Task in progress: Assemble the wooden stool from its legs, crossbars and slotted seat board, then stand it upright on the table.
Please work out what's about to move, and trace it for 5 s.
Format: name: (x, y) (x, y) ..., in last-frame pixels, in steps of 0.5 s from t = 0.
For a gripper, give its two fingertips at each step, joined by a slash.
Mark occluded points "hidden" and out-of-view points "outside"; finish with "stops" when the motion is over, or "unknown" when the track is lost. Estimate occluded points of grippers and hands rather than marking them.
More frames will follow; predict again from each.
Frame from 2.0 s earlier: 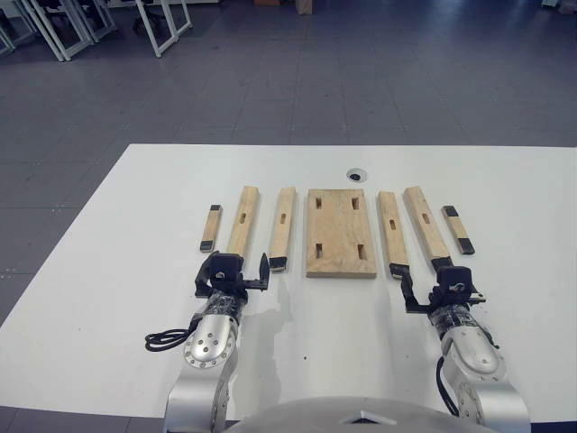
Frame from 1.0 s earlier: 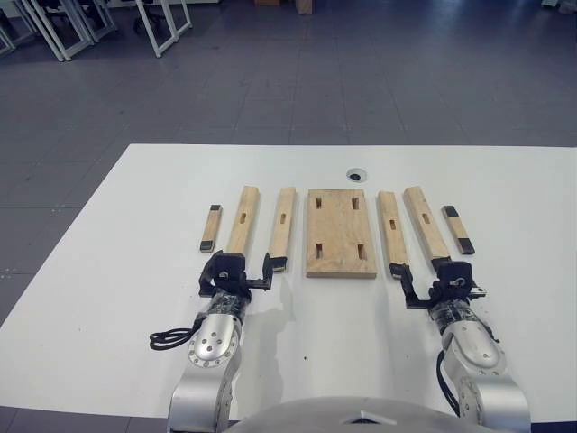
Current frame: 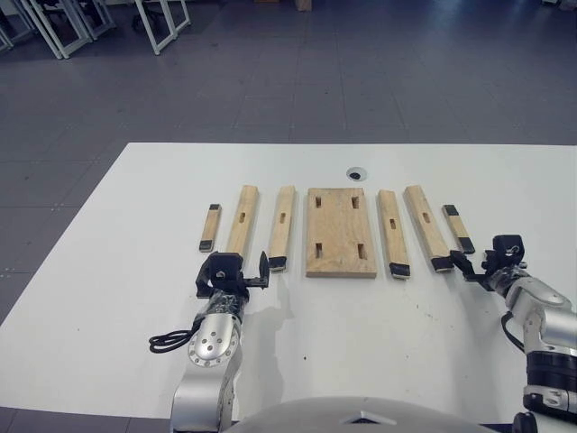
short wooden crossbar with black ends: (458, 229) (458, 229) (464, 227) (494, 219) (386, 154) (337, 152) (311, 169) (311, 168) (306, 162) (275, 175) (245, 187)
left gripper: (216, 252)/(263, 251) (217, 252)/(263, 251) (217, 248)/(264, 247) (215, 228)/(265, 226) (287, 167)/(308, 147) (307, 159)/(322, 135) (309, 166)/(326, 144) (315, 159)/(323, 149) (307, 150)/(314, 139) (273, 160)/(281, 153) (239, 170)/(248, 168)
right gripper: (450, 251)/(496, 245) (447, 247)/(487, 242) (455, 236)/(476, 233) (487, 228)/(505, 226) (386, 172)/(402, 163) (341, 174)/(356, 161) (318, 192)/(332, 179) (317, 190)/(332, 178) (307, 205)/(337, 182) (321, 209)/(357, 188) (335, 214)/(377, 195)

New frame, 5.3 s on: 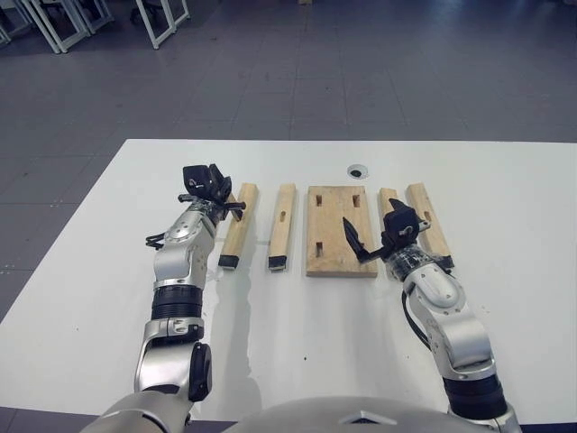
short wooden crossbar with black ends: (226, 194) (227, 200) (227, 206) (232, 210) (239, 212) (237, 212) (237, 213) (236, 214) (239, 216) stops
slotted wooden leg: (238, 226) (239, 230) (240, 235) (244, 239) (249, 242) stops
left gripper: (218, 176)/(228, 177) (218, 182)/(228, 183) (218, 189)/(228, 190) (227, 204)/(238, 205) (237, 215)/(251, 214) (228, 184)/(248, 182) (224, 168)/(242, 165) (220, 152)/(235, 148) (199, 174)/(239, 171) (209, 247)/(254, 247) (234, 275)/(258, 275)
right gripper: (343, 216)/(389, 198) (345, 213)/(392, 195) (347, 210)/(395, 192) (348, 207)/(396, 189) (347, 205)/(396, 187) (346, 204)/(394, 187) (343, 204)/(391, 187) (341, 204)/(389, 188) (344, 207)/(393, 193) (346, 213)/(395, 199) (346, 212)/(395, 196)

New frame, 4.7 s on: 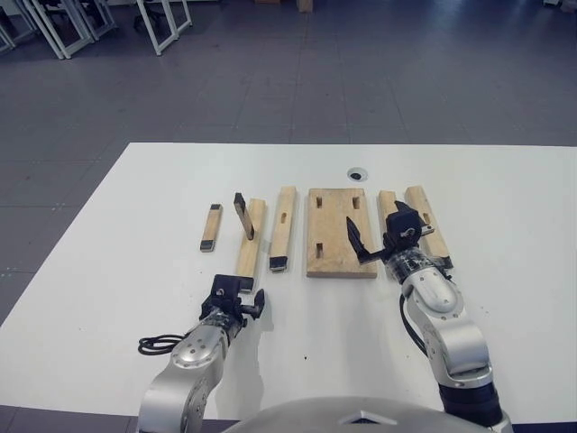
short wooden crossbar with black ends: (244, 216) (241, 216) (212, 111) (297, 69) (327, 87) (342, 98) (368, 98) (415, 83) (422, 78) (420, 82) (417, 88)
slotted wooden leg: (251, 244) (251, 244) (225, 147) (363, 91) (397, 117) (402, 142) (417, 144) (453, 126) (457, 118) (454, 119) (452, 123)
slotted wooden seat board: (340, 232) (340, 232) (340, 232) (340, 232) (340, 232) (340, 232) (340, 232) (340, 232) (340, 232) (333, 240) (324, 249)
left gripper: (225, 287)/(262, 289) (239, 267)/(255, 266) (212, 182)/(234, 182) (316, 171)/(328, 167) (325, 191)/(342, 195) (305, 194)/(329, 194) (284, 196)/(313, 217) (302, 221)/(318, 252) (289, 240)/(293, 273) (288, 245)/(286, 279) (291, 247)/(286, 282)
right gripper: (346, 216)/(395, 201) (346, 209)/(395, 193) (374, 188)/(425, 175) (367, 113)/(404, 88) (350, 133)/(376, 116) (347, 145)/(362, 136) (371, 143)/(380, 136) (411, 125)/(418, 115) (418, 117)/(422, 107) (416, 120)/(418, 111) (415, 126)/(415, 117)

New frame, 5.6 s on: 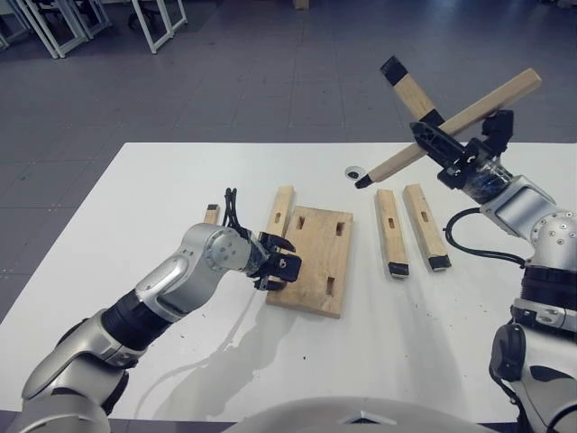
short wooden crossbar with black ends: (413, 95) (362, 145) (330, 176) (326, 179) (343, 194) (343, 191) (336, 192) (329, 200) stops
slotted wooden leg: (449, 128) (402, 162) (372, 182) (366, 181) (383, 202) (385, 199) (377, 198) (372, 197) stops
slotted wooden seat board: (313, 261) (313, 262) (313, 263) (313, 263) (319, 272) (319, 269) (317, 271) (325, 281) (329, 283) stops
slotted wooden leg: (427, 228) (427, 228) (427, 228) (427, 228) (427, 228) (427, 228) (427, 228) (427, 228) (427, 228) (438, 198) (448, 87)
left gripper: (296, 250)/(286, 286) (297, 253)/(285, 285) (298, 254)/(284, 284) (298, 253)/(283, 282) (298, 253)/(286, 282) (298, 250)/(287, 281) (289, 251)/(284, 285) (287, 270)/(300, 306) (285, 250)/(313, 282) (277, 223)/(306, 247) (276, 193)/(297, 196)
right gripper: (413, 133)/(410, 124) (374, 167)/(368, 170) (349, 188)/(341, 199) (346, 188)/(337, 199) (362, 207)/(352, 219) (362, 219)/(352, 235) (408, 205)/(390, 236) (449, 213)/(414, 228) (455, 237)/(419, 244) (456, 220)/(430, 222) (470, 141)/(442, 140)

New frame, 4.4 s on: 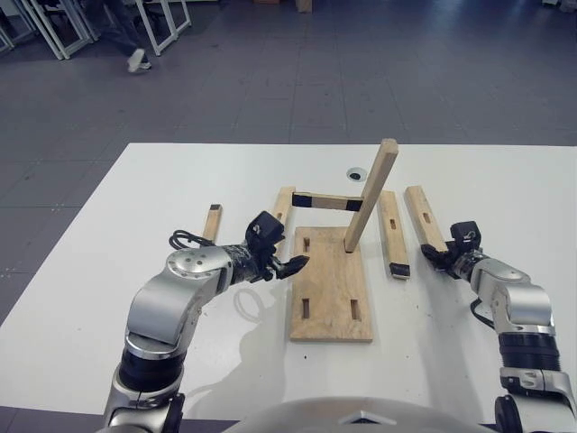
short wooden crossbar with black ends: (328, 201) (328, 201) (328, 201) (328, 201) (329, 203) (333, 208) (336, 214) (338, 215) stops
slotted wooden leg: (371, 197) (372, 195) (372, 195) (372, 195) (373, 195) (375, 197) (378, 199) (379, 199) (380, 197) stops
slotted wooden seat board: (330, 283) (330, 283) (330, 283) (330, 283) (334, 285) (345, 291) (355, 296) (363, 298) stops
slotted wooden leg: (427, 228) (479, 79) (323, 120) (299, 150) (281, 173) (272, 186) (263, 199) (271, 213) (281, 221) (289, 216) (294, 213)
left gripper: (279, 230)/(309, 258) (270, 197)/(291, 203) (299, 180)/(322, 170) (305, 183)/(327, 180) (306, 189)/(326, 192) (300, 201)/(314, 209) (294, 212)/(302, 225) (299, 221)/(305, 235) (304, 226)/(311, 241) (307, 223)/(317, 239) (310, 221)/(320, 239)
right gripper: (446, 242)/(421, 245) (493, 131)/(463, 126) (376, 182)/(358, 196) (356, 203)/(339, 221) (353, 225)/(337, 247) (376, 250)/(361, 276) (398, 275)/(384, 306) (409, 282)/(397, 315) (410, 279)/(399, 312) (404, 277)/(394, 311) (401, 266)/(390, 302)

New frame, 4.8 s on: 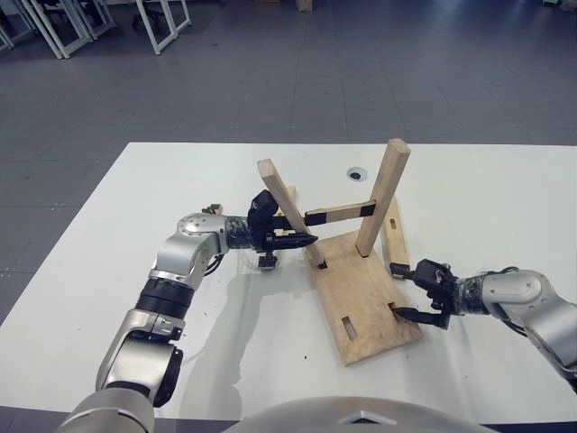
short wooden crossbar with black ends: (340, 213) (343, 216) (346, 218) (346, 218) (346, 219) (350, 219) (354, 216) (357, 218) (350, 217) (343, 210) (343, 209)
slotted wooden leg: (382, 198) (387, 201) (390, 203) (389, 202) (390, 203) (395, 204) (400, 202) (402, 206) (393, 204) (384, 196) (383, 195)
slotted wooden leg: (291, 213) (299, 213) (303, 215) (302, 216) (302, 216) (306, 215) (311, 211) (313, 212) (306, 212) (301, 207) (301, 206)
left gripper: (308, 221)/(318, 238) (313, 222)/(323, 240) (316, 224)/(326, 242) (316, 225)/(326, 244) (316, 225)/(327, 244) (319, 225)/(330, 244) (321, 220)/(333, 241) (321, 233)/(325, 260) (269, 185)/(281, 217) (274, 95)/(304, 107) (311, 92)/(344, 92)
right gripper: (399, 273)/(391, 309) (403, 256)/(388, 291) (429, 224)/(398, 245) (468, 170)/(416, 173) (476, 167)/(427, 172) (462, 206)/(421, 217) (400, 245)/(378, 279) (363, 278)/(360, 326) (356, 281)/(351, 328) (351, 273)/(340, 317) (352, 269)/(337, 311)

